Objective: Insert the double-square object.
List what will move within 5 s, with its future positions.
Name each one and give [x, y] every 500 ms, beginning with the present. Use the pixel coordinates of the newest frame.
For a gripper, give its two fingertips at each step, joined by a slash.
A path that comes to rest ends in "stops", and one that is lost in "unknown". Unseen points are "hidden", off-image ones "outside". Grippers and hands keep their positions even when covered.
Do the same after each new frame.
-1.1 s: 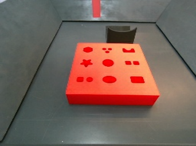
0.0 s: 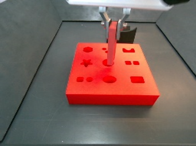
red double-square peg: [112, 42] [117, 42] [127, 42] [134, 40] [133, 41] [135, 42] [138, 43] [136, 45] [136, 48] [135, 50] [132, 58]
gripper: [120, 38]/[105, 36] [124, 38]/[110, 35] [135, 39]/[123, 35] [141, 36]/[131, 32] [137, 38]/[130, 33] [137, 41]/[133, 35] [141, 42]/[138, 36] [138, 45]/[135, 38] [138, 47]/[135, 40] [136, 49]/[134, 42] [133, 60]/[131, 52]

